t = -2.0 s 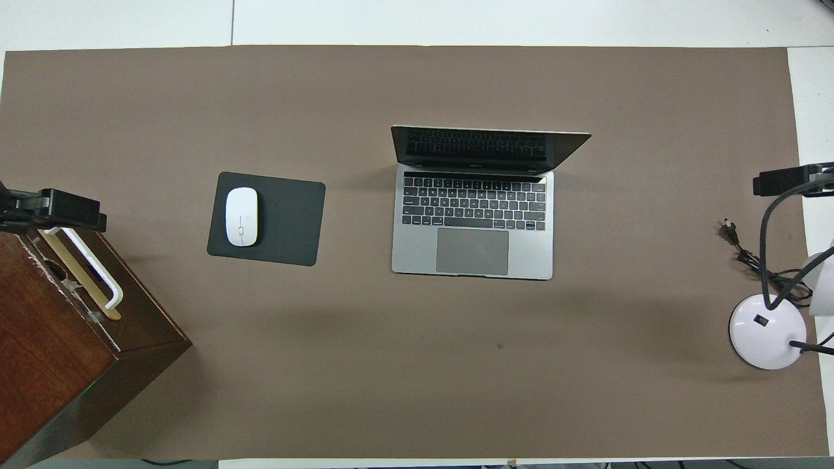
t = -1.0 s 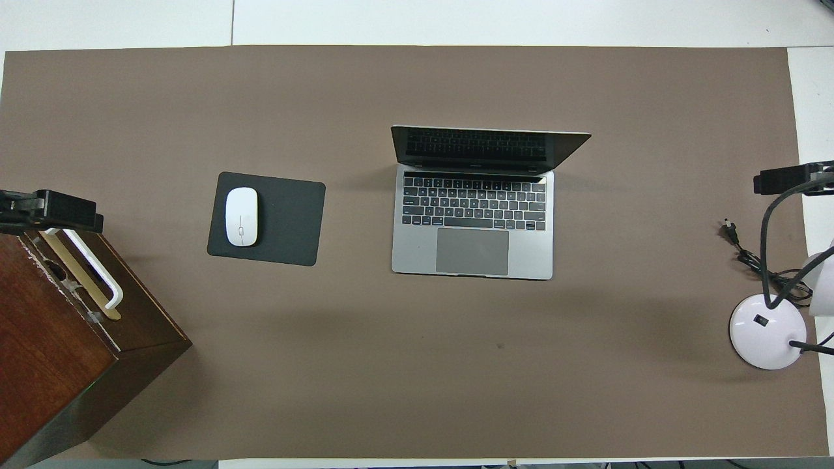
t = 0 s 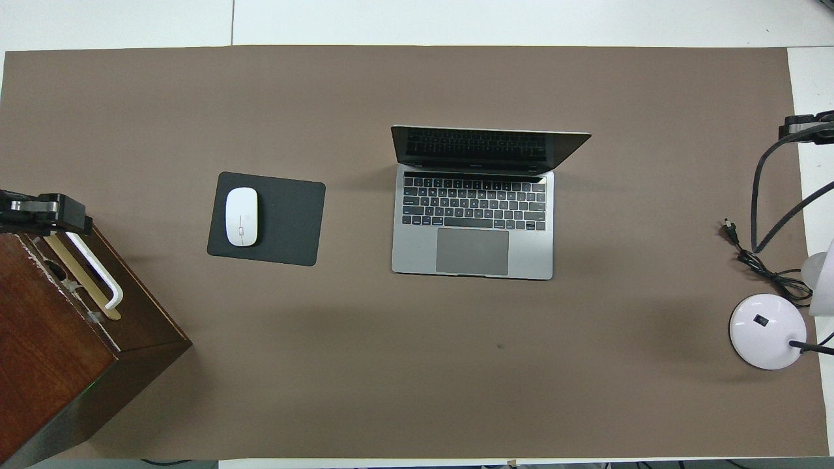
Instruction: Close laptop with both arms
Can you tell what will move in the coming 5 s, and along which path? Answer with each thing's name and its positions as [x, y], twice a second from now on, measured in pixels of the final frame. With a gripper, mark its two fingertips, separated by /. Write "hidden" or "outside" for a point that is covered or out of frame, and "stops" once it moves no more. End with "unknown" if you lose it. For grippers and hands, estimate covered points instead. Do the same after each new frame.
robot's left gripper: [84, 225]/[42, 227] [66, 222]/[65, 222] [108, 189]/[107, 189] [203, 193]/[203, 193] [282, 207]/[282, 206] [336, 226]/[335, 226] [379, 231]/[379, 231] [386, 230]/[386, 230] [392, 226]/[392, 225] [401, 230]/[401, 229] [400, 232]/[400, 232]
robot's right gripper: [788, 132]/[787, 132] [751, 93]/[751, 93] [629, 78]/[628, 78] [562, 93]/[562, 93] [544, 70]/[543, 70] [502, 65]/[502, 65] [490, 68]/[489, 68] [491, 72]/[491, 72] [491, 78]/[491, 78] [492, 97]/[491, 97] [488, 110]/[487, 110]

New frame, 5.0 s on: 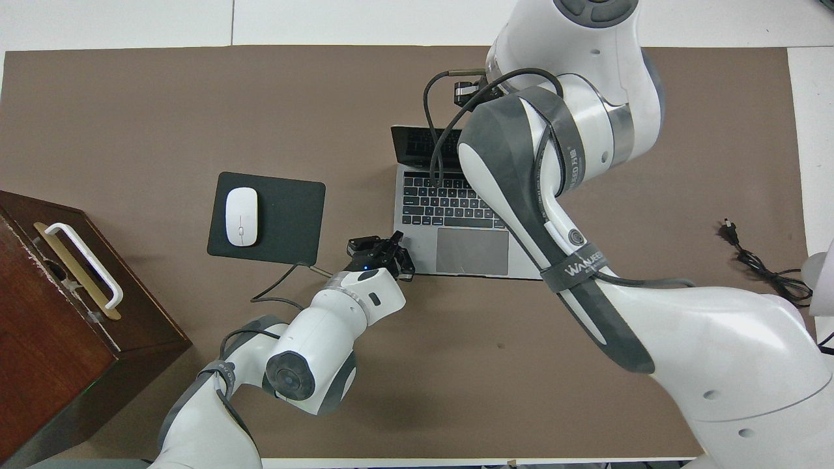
silver laptop: [478, 202] [478, 205] [476, 215] stops
robot's right gripper: [487, 111]/[486, 111] [482, 130]/[481, 130] [483, 147]/[482, 147] [477, 166]/[477, 166] [478, 170]/[477, 170] [482, 173]/[482, 173] [489, 175]/[488, 175] [494, 196]/[494, 196] [496, 201]/[496, 201] stops

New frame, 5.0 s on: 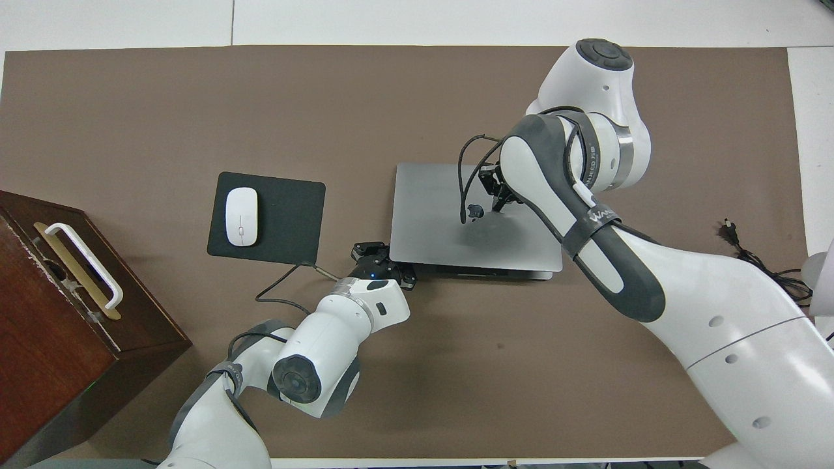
robot's left gripper: [403, 240]/[403, 240] [403, 240]/[403, 240] [403, 240]/[403, 240] [403, 240]/[403, 240] [403, 240]/[402, 240] [402, 247]/[402, 246] [400, 260]/[399, 260] [374, 284]/[374, 283] [310, 302]/[310, 302] [238, 292]/[238, 292] [165, 276]/[141, 273]
robot's right gripper: [497, 204]/[497, 204] [498, 203]/[497, 203] [528, 189]/[527, 189] [574, 166]/[574, 166] [724, 125]/[723, 125] outside/[819, 159] outside/[775, 174] [832, 190]/[756, 191] stops

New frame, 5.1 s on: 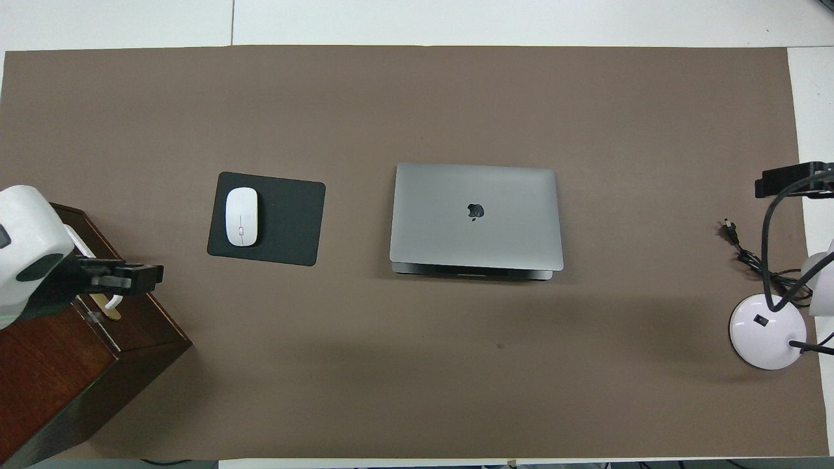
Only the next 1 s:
robot's left gripper: [153, 271]/[117, 267] [89, 251]/[19, 253] [43, 214]/outside

